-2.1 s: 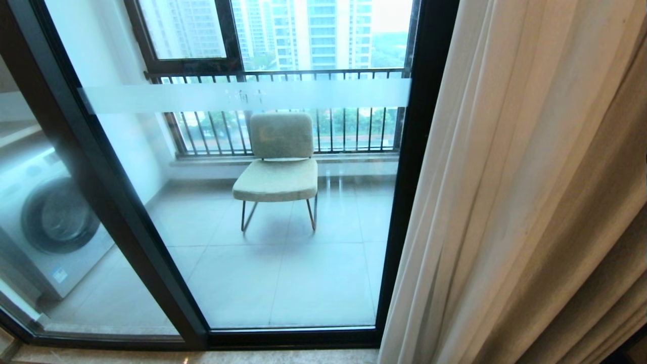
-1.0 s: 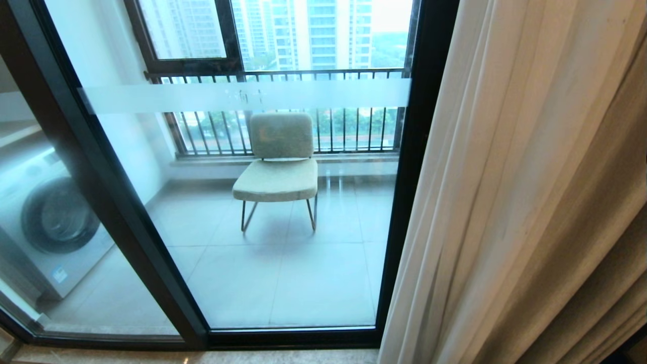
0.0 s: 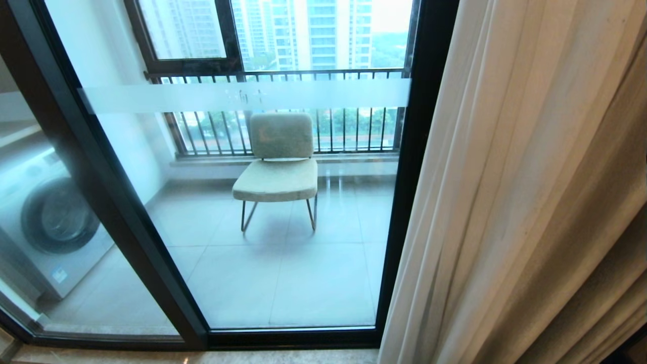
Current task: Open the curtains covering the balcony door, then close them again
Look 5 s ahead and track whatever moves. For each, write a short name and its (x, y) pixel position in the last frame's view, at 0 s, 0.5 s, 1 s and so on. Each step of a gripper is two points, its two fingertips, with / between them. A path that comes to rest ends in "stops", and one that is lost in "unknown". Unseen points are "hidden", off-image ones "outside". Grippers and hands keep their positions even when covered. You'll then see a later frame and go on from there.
sheer white curtain: (493, 162) (493, 162) (493, 162) (488, 164) (480, 166) (470, 171) stops
black robot gripper: outside outside outside outside (548, 0)/(559, 0) (525, 0)/(538, 0) (526, 0)/(534, 0) (531, 0)/(537, 0) stops

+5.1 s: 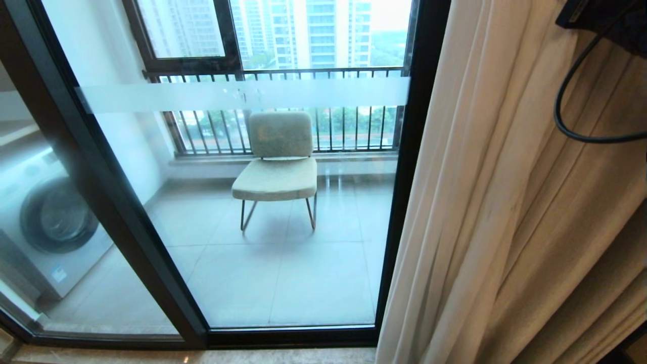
sheer white curtain: (467, 172) (487, 177) (508, 186) (530, 195) (545, 202) (541, 199) (538, 197) (541, 197) stops
black robot gripper: (536, 0)/(540, 0) (541, 0)/(546, 0) (544, 0)/(548, 0) (546, 0)/(550, 0) (542, 0)/(546, 0) (522, 0)/(526, 0) (504, 0)/(508, 0) (500, 0)/(504, 0) (496, 0)/(500, 0) stops

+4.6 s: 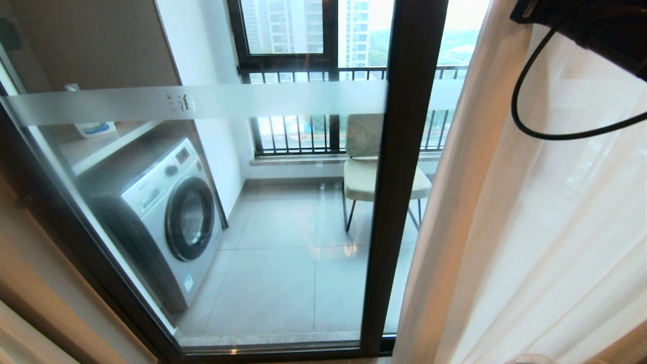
sheer white curtain: (540, 194) (544, 194) (541, 194) (536, 194) (532, 194) (522, 191) (511, 187) (508, 191) (518, 191) (532, 190) (544, 192)
black robot gripper: (493, 0)/(497, 0) (492, 0)/(496, 0) (493, 0)/(497, 0) (491, 0)/(495, 0) (491, 0)/(495, 0) (445, 0)/(449, 0) (391, 0)/(395, 0) (418, 0)/(422, 0) (445, 0)/(452, 0) (468, 0)/(478, 0) (486, 1)/(504, 0)

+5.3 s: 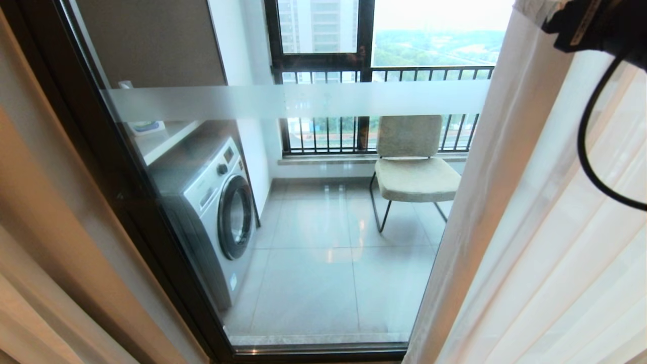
sheer white curtain: (553, 196) (558, 196) (547, 193) stops
black robot gripper: (515, 5)/(536, 0) (567, 54)/(582, 51) (611, 96)/(623, 91) outside outside outside outside outside outside outside outside

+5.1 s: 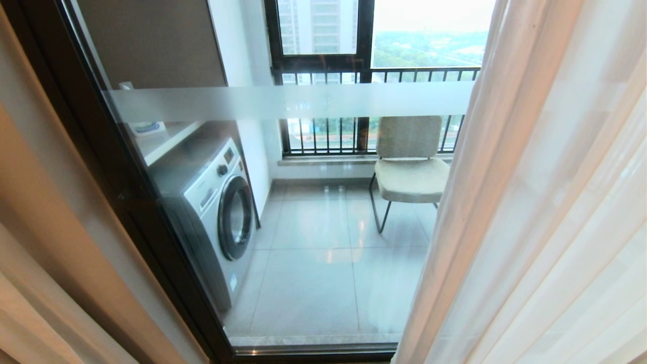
sheer white curtain: (544, 192) (545, 192) (556, 199) (567, 207) (584, 227) (592, 259) stops

